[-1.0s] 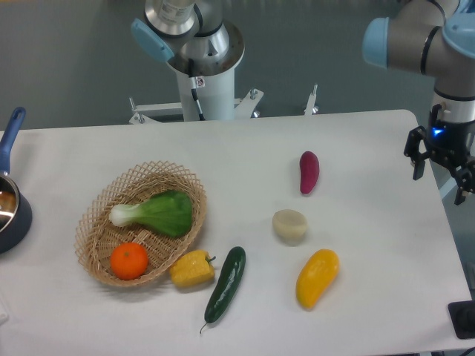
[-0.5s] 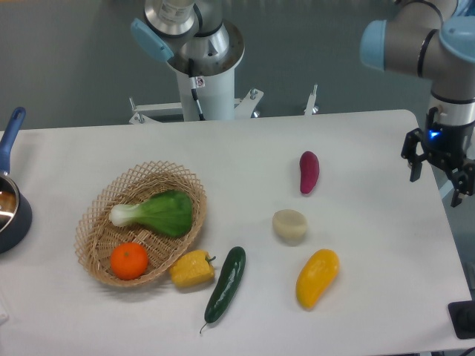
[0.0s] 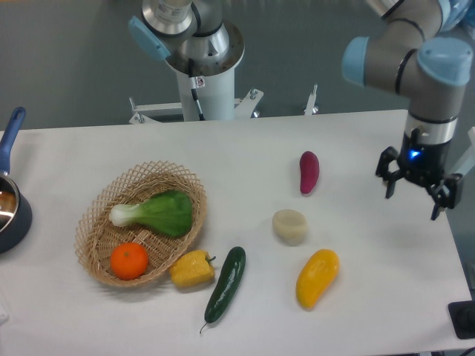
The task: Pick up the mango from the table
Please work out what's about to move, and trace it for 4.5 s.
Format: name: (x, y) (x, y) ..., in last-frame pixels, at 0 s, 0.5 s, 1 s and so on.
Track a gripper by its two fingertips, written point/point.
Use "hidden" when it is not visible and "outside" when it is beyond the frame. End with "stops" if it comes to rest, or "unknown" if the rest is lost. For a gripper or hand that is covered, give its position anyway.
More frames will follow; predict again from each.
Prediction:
gripper: (434, 215)/(391, 196) (388, 249)/(345, 230) (354, 272)/(312, 254) (335, 284)/(296, 265) (330, 286)/(292, 266) (332, 285)/(295, 266) (338, 281)/(301, 263) (336, 282)/(300, 264) (327, 281)/(306, 270) (329, 280)/(312, 271)

